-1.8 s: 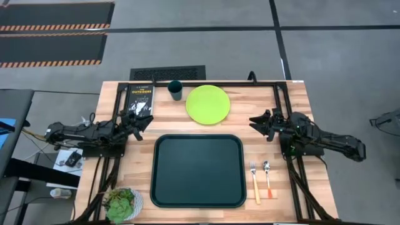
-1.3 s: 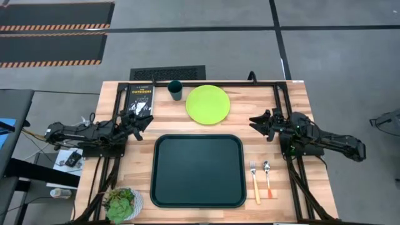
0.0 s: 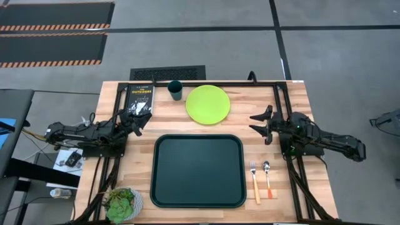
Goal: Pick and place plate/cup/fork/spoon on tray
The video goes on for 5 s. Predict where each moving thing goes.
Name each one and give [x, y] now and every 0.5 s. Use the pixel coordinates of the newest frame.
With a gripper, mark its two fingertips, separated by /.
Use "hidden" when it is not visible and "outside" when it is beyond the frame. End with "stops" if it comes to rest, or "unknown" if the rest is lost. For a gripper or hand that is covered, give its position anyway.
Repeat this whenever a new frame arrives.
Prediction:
robot's left gripper: [152, 114]/[152, 115] [142, 103]/[140, 104] [139, 83]/[138, 85] [167, 79]/[173, 82] [173, 73]/[179, 75] [181, 75]/[189, 77] [168, 75]/[177, 78] [166, 80]/[175, 83] [166, 83]/[174, 86] [167, 85]/[173, 86] [169, 89]/[172, 90]
robot's right gripper: [249, 126]/[250, 118] [259, 110]/[256, 107] [276, 95]/[272, 92] [262, 98]/[261, 97] [249, 96]/[255, 94] [246, 107]/[253, 104] stops

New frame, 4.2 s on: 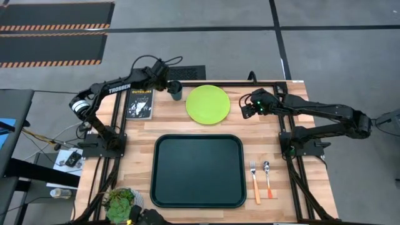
dark teal cup: [176, 91] [177, 94] [179, 97] [180, 100] [173, 130] [170, 138] [168, 140] [166, 142] stops
robot's left gripper: [166, 84]/[173, 87] [168, 87]/[173, 88] [172, 88]/[172, 88] [176, 93]/[176, 93] [171, 119]/[171, 119] [163, 135]/[163, 135] [162, 135]/[162, 135] [161, 134]/[163, 135] [160, 131]/[166, 135] [165, 122]/[171, 127] [167, 109]/[173, 114]
robot's right gripper: [243, 108]/[251, 105] [243, 108]/[251, 105] [243, 108]/[251, 106] [243, 109]/[251, 106] [243, 109]/[251, 106] [243, 109]/[251, 106] [243, 110]/[251, 106] [243, 110]/[251, 107] [243, 110]/[250, 106] [244, 124]/[251, 121] [250, 139]/[258, 136]

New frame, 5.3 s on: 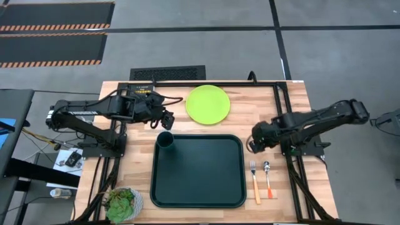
lime green plate: [208, 104] [208, 104] [208, 104] [208, 104] [208, 104] [208, 104] [204, 106] [201, 106] [203, 102] [205, 93] [206, 83]
robot's left gripper: [166, 108]/[173, 112] [165, 101]/[172, 106] [166, 101]/[172, 106] [165, 97]/[171, 102] [164, 96]/[170, 101] [164, 95]/[170, 99] [164, 94]/[170, 99] [165, 92]/[172, 97] [168, 92]/[174, 96] [175, 89]/[182, 91] [175, 85]/[180, 85]
robot's right gripper: [256, 151]/[264, 148] [264, 171]/[273, 168] [255, 171]/[265, 169] [239, 150]/[248, 150] [226, 114]/[234, 117] [220, 110]/[227, 113] [223, 111]/[224, 111] [222, 110]/[222, 110] [221, 104]/[221, 104] [223, 95]/[223, 95] [227, 85]/[227, 85]

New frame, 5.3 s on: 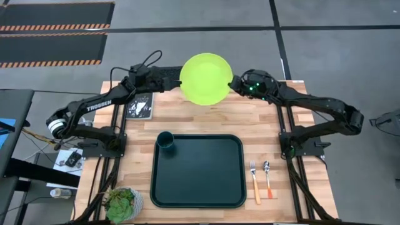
lime green plate: [206, 79] [205, 81] [203, 83] [202, 91] [202, 101] [188, 133] [175, 171] [171, 179] [170, 181] [174, 180] [174, 177]
robot's left gripper: [178, 82]/[182, 82] [185, 86]/[188, 86] [186, 84]/[186, 84] [187, 86]/[187, 86] [188, 94]/[188, 94] [170, 126]/[170, 126] [156, 162]/[156, 162] [151, 177]/[151, 177] [157, 173]/[157, 173] [159, 176]/[159, 176] [159, 172]/[159, 172]
robot's right gripper: [228, 84]/[228, 84] [224, 87]/[224, 87] [224, 88]/[224, 88] [226, 85]/[229, 86] [246, 75]/[250, 77] [243, 84]/[248, 85] [241, 87]/[246, 87] stops

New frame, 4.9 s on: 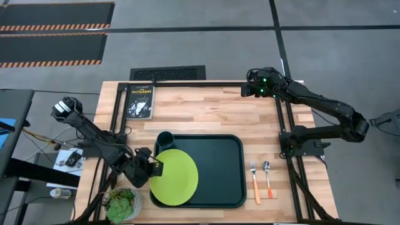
robot's left gripper: [159, 172]/[159, 172] [157, 172]/[158, 172] [157, 169]/[161, 169] [154, 165]/[159, 165] [156, 165]/[161, 166] [155, 167]/[160, 168] [155, 164]/[159, 167] [156, 162]/[160, 165] [157, 162]/[161, 165] [156, 165]/[160, 168] [165, 171]/[167, 174]
robot's right gripper: [240, 88]/[245, 88] [240, 88]/[245, 88] [240, 88]/[245, 88] [240, 89]/[244, 88] [233, 125]/[235, 123] [224, 155]/[224, 154] [218, 176]/[218, 176] [209, 186]/[209, 186] [203, 179]/[203, 178] [205, 177]/[205, 176] [243, 169]/[245, 166]

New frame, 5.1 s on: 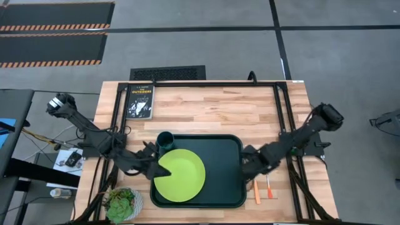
spoon with orange handle: [268, 179] hidden [268, 179] hidden hidden hidden hidden hidden [234, 167] [233, 165] [232, 163]
robot's left gripper: [170, 172]/[171, 174] [200, 170]/[201, 173] [220, 169]/[222, 172] [219, 158]/[222, 161] [219, 156]/[222, 159] [219, 154]/[222, 157] [218, 152]/[221, 154] [215, 153]/[218, 155] [217, 150]/[220, 152] [217, 150]/[220, 151] [217, 147]/[220, 149]
robot's right gripper: [252, 169]/[256, 166] [269, 183]/[278, 179] [269, 185]/[278, 183] [265, 183]/[272, 181] [269, 182]/[270, 182] [270, 181]/[270, 181] [256, 181]/[256, 181] [238, 170]/[239, 170] [233, 168]/[233, 168] [232, 166]/[232, 166] [230, 163]/[230, 163]

